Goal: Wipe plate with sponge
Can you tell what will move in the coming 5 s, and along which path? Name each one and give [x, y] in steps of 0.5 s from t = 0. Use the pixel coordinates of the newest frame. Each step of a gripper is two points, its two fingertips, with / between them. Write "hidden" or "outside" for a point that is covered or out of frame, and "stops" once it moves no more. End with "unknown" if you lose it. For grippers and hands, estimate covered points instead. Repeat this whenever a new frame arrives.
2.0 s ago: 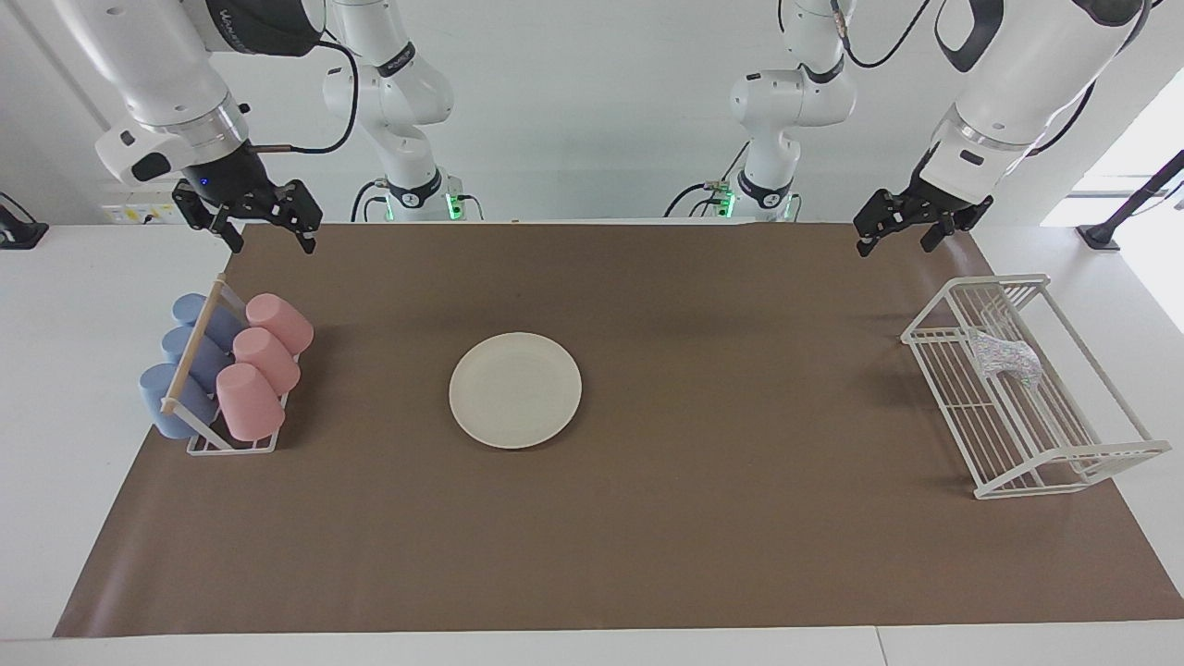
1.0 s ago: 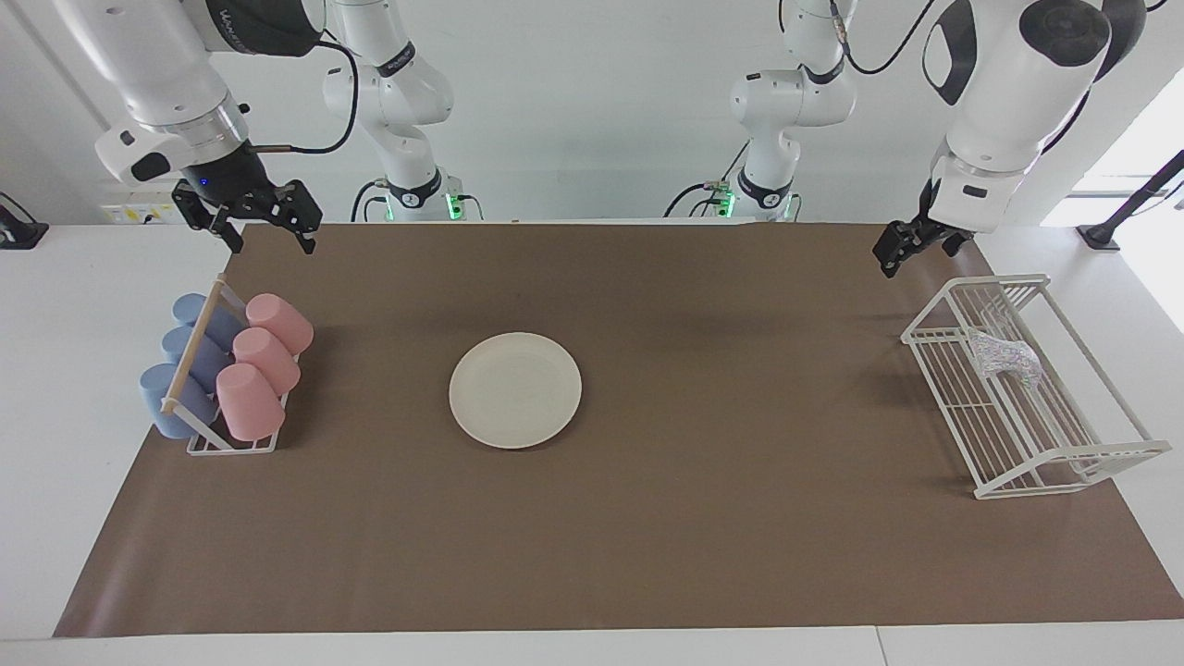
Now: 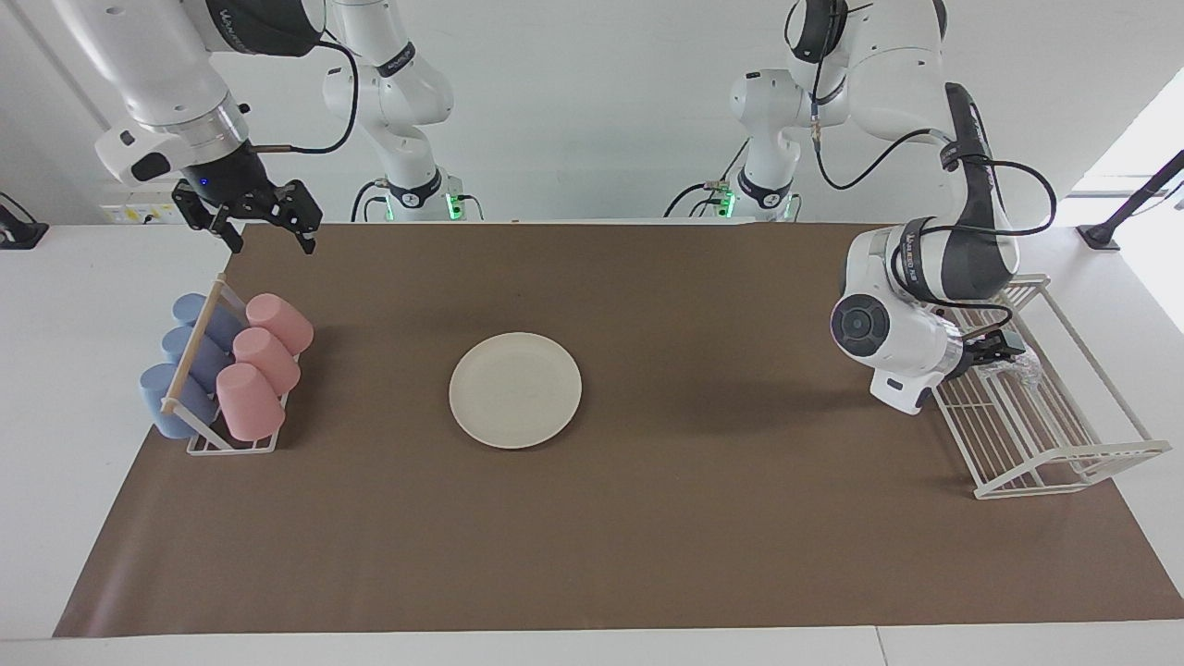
silver mesh sponge: [1005, 357] [1009, 359] [1010, 358] [1010, 357] hidden [784, 285] [740, 259] [679, 226] [648, 206] [640, 201] [640, 199]
robot's left gripper: [950, 375]/[1011, 355] [956, 372]/[1014, 355] [991, 358]/[995, 356] [988, 348]/[991, 347] [896, 307]/[900, 305] [842, 282]/[844, 282] [764, 254]/[764, 254] [698, 223]/[699, 225] [667, 204]/[667, 206] stops
robot's right gripper: [241, 249]/[308, 250] [240, 249]/[308, 250] [240, 249]/[308, 250] [240, 249]/[308, 250] [241, 248]/[308, 251] [286, 234]/[344, 248] [349, 220]/[395, 248] [471, 186]/[499, 223] [559, 170]/[576, 207] [612, 163]/[627, 198] [623, 179]/[637, 211]

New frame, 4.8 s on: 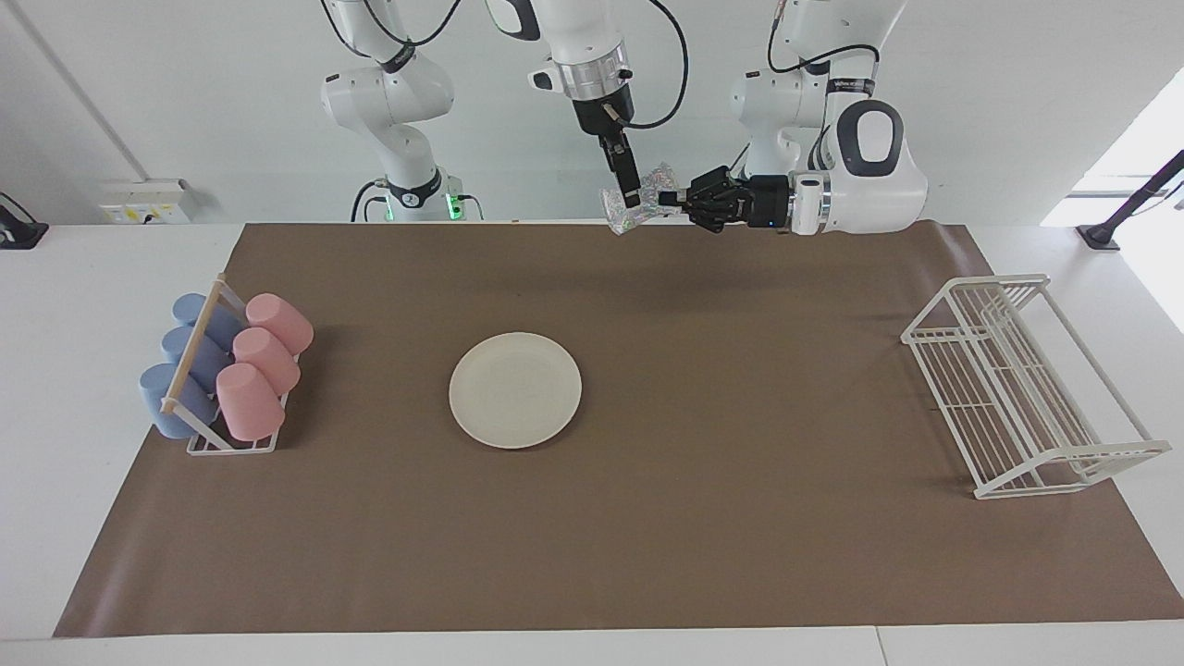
silver mesh sponge: [640, 200] [640, 196] [642, 192] [638, 194] [580, 276] [558, 331] [530, 371] [502, 380] [517, 374] [529, 370] [509, 378]
robot's left gripper: [662, 200]/[662, 202] [663, 196]/[662, 198] [660, 193]/[660, 195] [666, 184]/[666, 206] [680, 183]/[681, 219] [688, 204]/[702, 235] [714, 239]/[743, 263] [744, 280]/[786, 290] [758, 290]/[799, 294] stops
robot's right gripper: [619, 174]/[633, 207] [630, 184]/[643, 212] [637, 201]/[639, 206] [633, 206]/[635, 209] [571, 301]/[572, 304] [559, 359]/[560, 362] [530, 376]/[532, 378] [497, 388]/[499, 390] [511, 382]/[513, 385] [540, 371]/[542, 374] [491, 392]/[493, 395]

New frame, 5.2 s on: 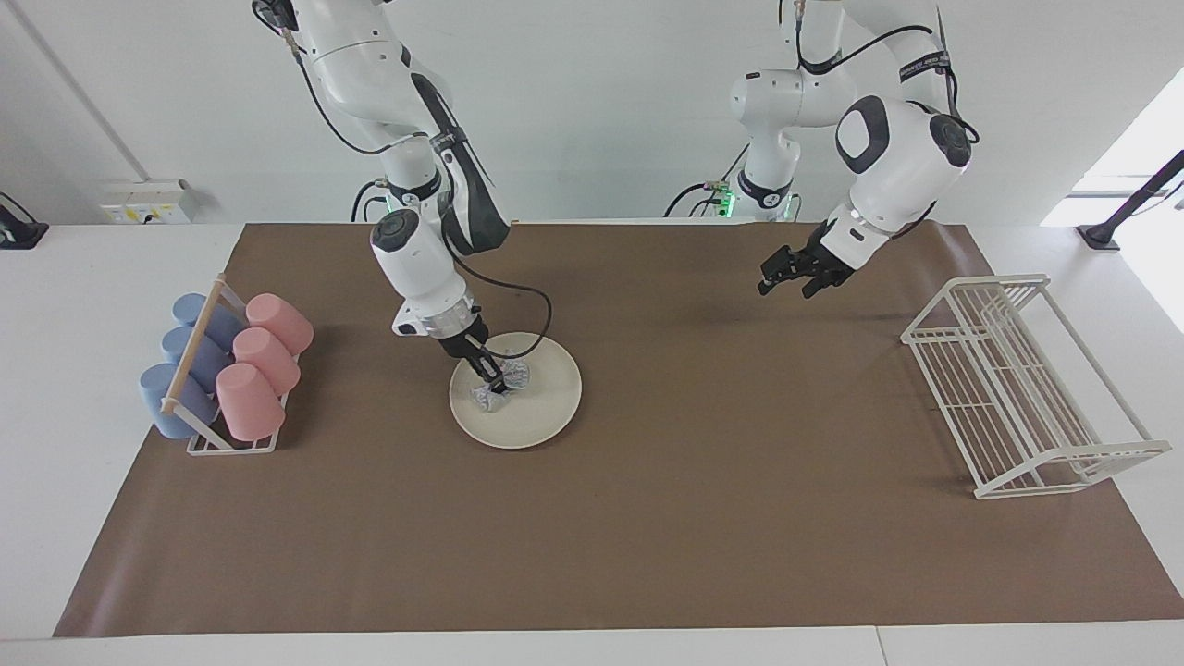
silver mesh sponge: [501, 381] [554, 359] [566, 346] [608, 292] [649, 271] [651, 272] [650, 273] [649, 275] [655, 280] [676, 296] [722, 306]
robot's left gripper: [763, 292]/[803, 295] [763, 292]/[803, 295] [763, 292]/[803, 295] [728, 268]/[755, 276] [710, 230]/[725, 254] [691, 243]/[704, 265] [668, 255]/[680, 269] [670, 263]/[670, 264] [672, 266]/[673, 267] [695, 279]/[697, 279] [728, 290]/[730, 289]
robot's right gripper: [498, 390]/[500, 392] [547, 368]/[549, 370] [558, 354]/[560, 357] [610, 295]/[612, 298] [647, 278]/[648, 281] [645, 280]/[647, 283] [644, 281]/[646, 284] [644, 282]/[645, 285] [589, 289]/[610, 311] [471, 275]/[515, 302] [359, 248]/[419, 257]

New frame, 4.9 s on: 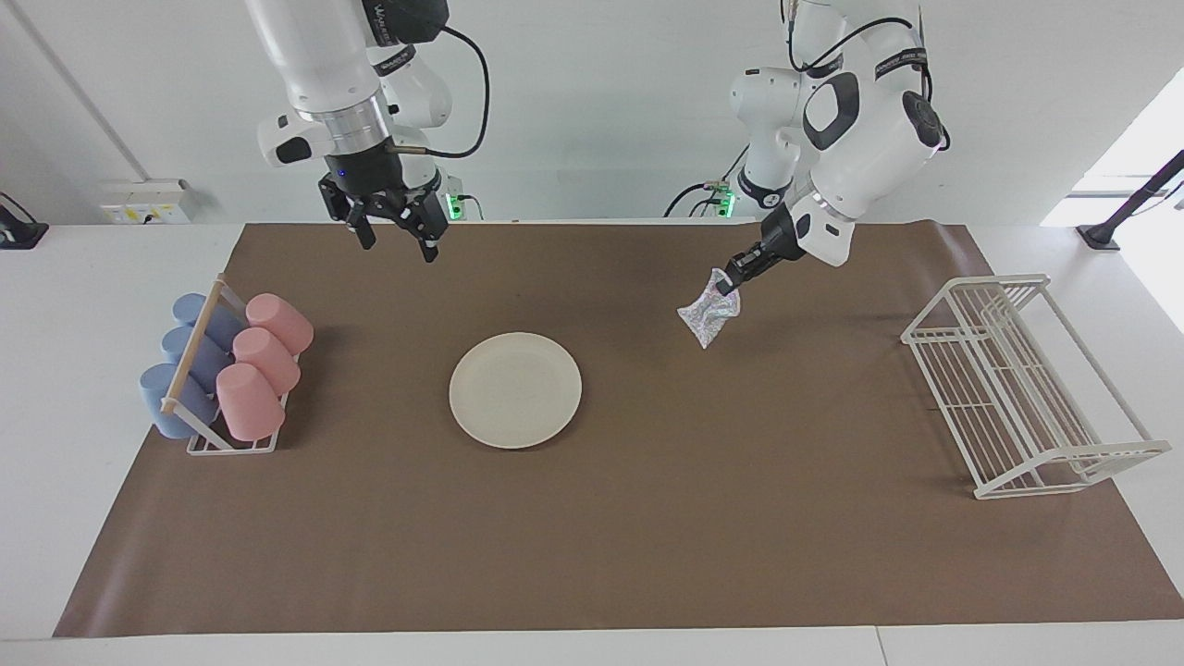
silver mesh sponge: [710, 309] [776, 293] [856, 283] [951, 299] [1007, 348] [1009, 360] stops
robot's left gripper: [723, 291]/[725, 290] [780, 272]/[782, 271] [849, 262]/[852, 259] [947, 268]/[950, 265] [989, 342]/[992, 340] [995, 347]/[998, 345] [984, 355]/[1007, 337] [967, 364]/[1014, 327] [927, 363]/[976, 324] [903, 310]/[954, 277] [883, 240]/[935, 225]
robot's right gripper: [373, 247]/[431, 260] [324, 241]/[389, 240] [318, 263]/[385, 252] [286, 270]/[352, 262] [277, 248]/[342, 244] stops

